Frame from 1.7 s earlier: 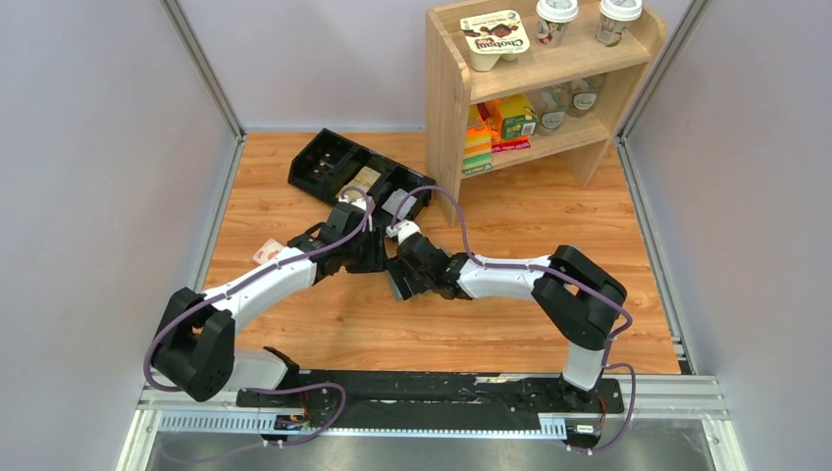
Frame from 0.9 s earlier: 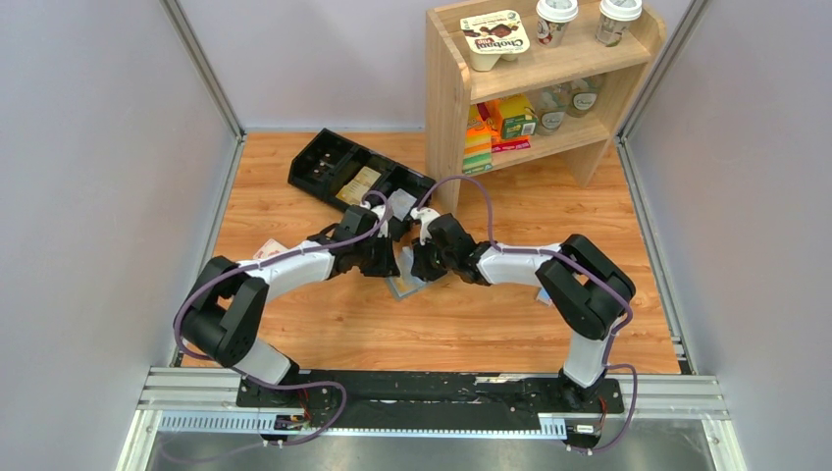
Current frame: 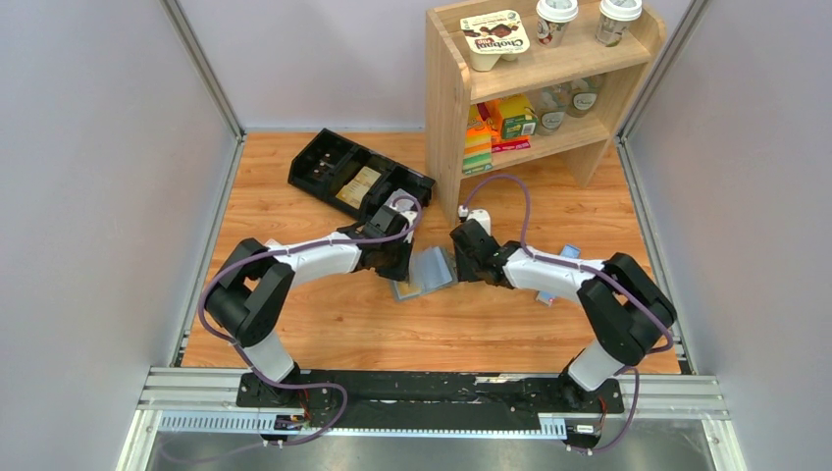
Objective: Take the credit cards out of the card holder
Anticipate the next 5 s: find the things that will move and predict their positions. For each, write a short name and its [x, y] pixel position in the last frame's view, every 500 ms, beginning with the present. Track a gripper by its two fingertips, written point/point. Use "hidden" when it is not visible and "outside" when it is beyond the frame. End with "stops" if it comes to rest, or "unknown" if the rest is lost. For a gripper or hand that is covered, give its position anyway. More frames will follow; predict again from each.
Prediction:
first gold credit card: [407, 281] [402, 281] [401, 280] [401, 280] [403, 281] [403, 281] [402, 280] [403, 280] [406, 280] [412, 278] [431, 273]
robot's left gripper: [405, 278]/[407, 278] [411, 268]/[413, 268] [431, 259]/[433, 259] [412, 242]/[416, 242] [385, 274]/[387, 275] [386, 279]/[388, 280] [387, 279]/[388, 280] [387, 280]/[389, 280] [390, 279]/[390, 279] stops
robot's right gripper: [462, 272]/[475, 270] [454, 265]/[477, 260] [434, 278]/[441, 276] [425, 272]/[430, 271] [410, 269]/[416, 268] [406, 271]/[410, 270] [405, 270]/[405, 269] [402, 272]/[403, 272] [410, 275]/[411, 275] [420, 273]/[420, 273] [439, 274]/[439, 274]

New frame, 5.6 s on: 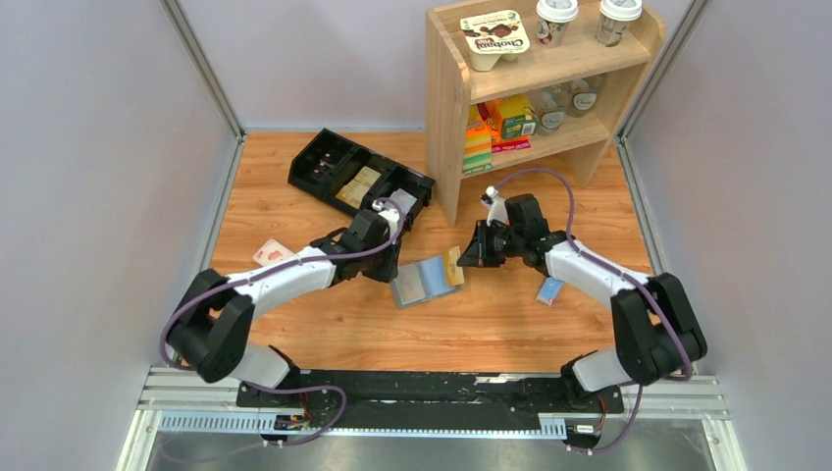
first gold credit card: [454, 267] [445, 252] [434, 267] [411, 249] [372, 213] [342, 177] [350, 189] stops
robot's left gripper: [388, 271]/[398, 274] [391, 218]/[409, 240] [420, 246]/[422, 270] [427, 264]/[427, 264] [371, 211]/[371, 211] [336, 167]/[336, 167] [352, 181]/[354, 181] [325, 166]/[338, 166] [327, 205]/[343, 205] [336, 265]/[351, 265] [350, 268]/[365, 268]
robot's right gripper: [457, 263]/[457, 263] [450, 249]/[450, 249] [440, 265]/[440, 265] [437, 266]/[437, 266] [435, 256]/[458, 232] [443, 240]/[474, 224] [435, 245]/[464, 229] [427, 258]/[454, 241] [405, 292]/[431, 272] [402, 300]/[428, 278] [404, 292]/[426, 277]

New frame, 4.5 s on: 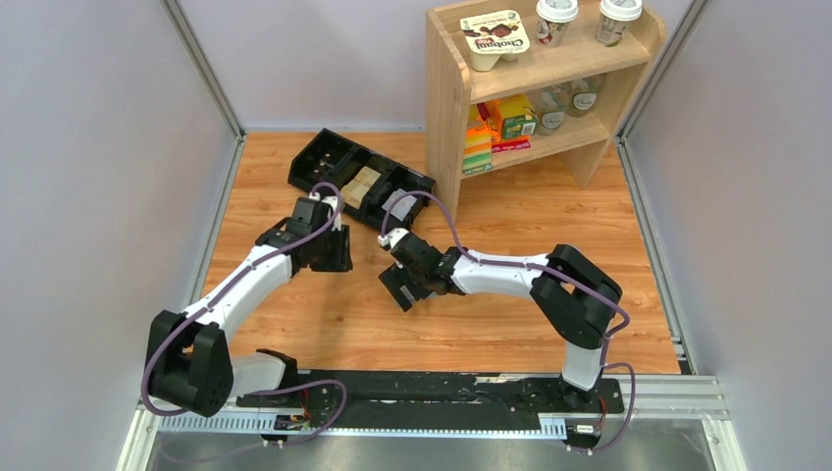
grey-blue card holder: [424, 281] [424, 280] [429, 278] [439, 277] [446, 276] stops
robot's left gripper: [337, 267]/[352, 266] [351, 268]/[365, 268] [364, 269]/[378, 270] [378, 264]/[391, 266] [406, 262]/[415, 263] [425, 278]/[427, 279] stops
robot's right gripper: [402, 299]/[427, 278] [404, 292]/[426, 277] [406, 291]/[431, 276] [429, 281]/[446, 275] [450, 276]/[453, 276] [455, 277]/[470, 277] [476, 254]/[494, 253] [441, 263]/[450, 262] [444, 271]/[449, 271] [442, 272]/[442, 272] [435, 275]/[437, 275]

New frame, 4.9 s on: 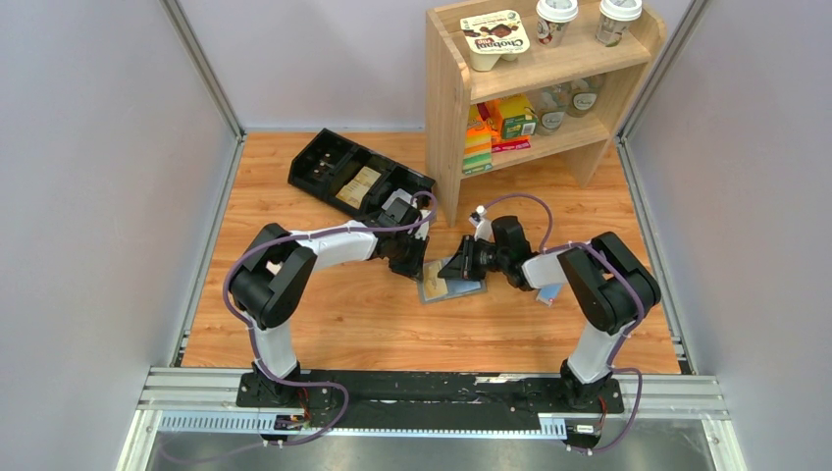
second gold credit card: [434, 280] [434, 280] [437, 280] [441, 280] [454, 277] [466, 271] [463, 250] [446, 260] [428, 245] [406, 227] [363, 197]
robot's left gripper: [422, 280]/[422, 280] [421, 280]/[421, 280] [421, 280]/[421, 280] [421, 280]/[421, 280] [421, 280]/[421, 280] [421, 280]/[421, 280] [411, 239]/[426, 248] [421, 228]/[427, 259] [437, 256]/[437, 264] [403, 223]/[403, 223] [336, 164]/[336, 164]
robot's right gripper: [437, 275]/[439, 275] [432, 276]/[433, 277] [439, 278]/[439, 278] [444, 279]/[444, 279] [454, 279]/[454, 279] [471, 273]/[471, 273] [465, 249]/[465, 249] [452, 261]/[452, 261] [445, 272]/[445, 272] [445, 262]/[466, 238] [449, 246]/[480, 233]

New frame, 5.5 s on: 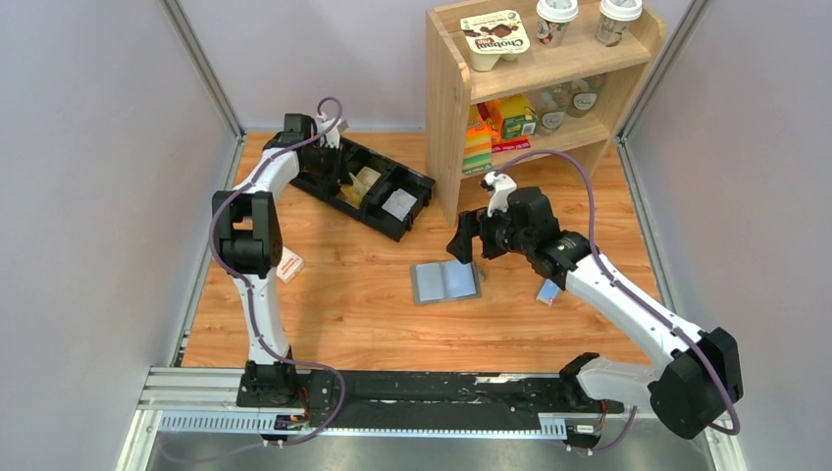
robot's left gripper: [351, 182]/[353, 182] [317, 165]/[339, 167] [334, 202]/[358, 205] [358, 241]/[381, 245] [386, 253]/[405, 258] [410, 277]/[418, 280] [416, 276]/[421, 278] [416, 276]/[421, 278] [433, 263]/[439, 265] [430, 261]/[440, 265] [413, 268]/[421, 271]
robot's right gripper: [448, 248]/[478, 237] [428, 275]/[458, 261] [419, 291]/[444, 276] [423, 291]/[441, 280] [431, 281]/[433, 280] [430, 283]/[432, 282] [456, 277]/[462, 275] [471, 257]/[484, 255] [441, 279]/[448, 276] [443, 276]/[451, 275] [436, 281]/[444, 280]

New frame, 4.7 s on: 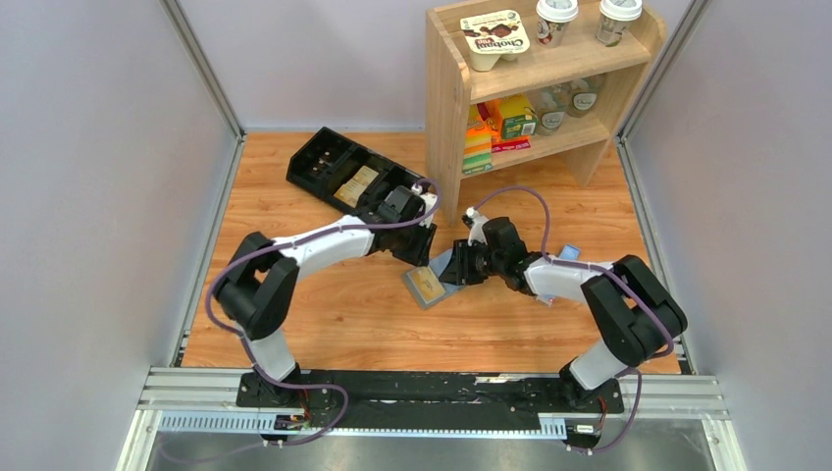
robot's left gripper: [418, 259]/[429, 264] [413, 277]/[420, 280] [410, 281]/[416, 284] [410, 282]/[415, 284] stops
robot's right gripper: [440, 278]/[447, 277] [433, 280]/[441, 279] [430, 284]/[435, 284] [428, 287]/[431, 287] [425, 288]/[428, 289] [428, 288]/[428, 288] [430, 279]/[435, 281] [423, 282]/[430, 283] [425, 281]/[427, 282] [421, 279]/[423, 280] [415, 273]/[419, 274]

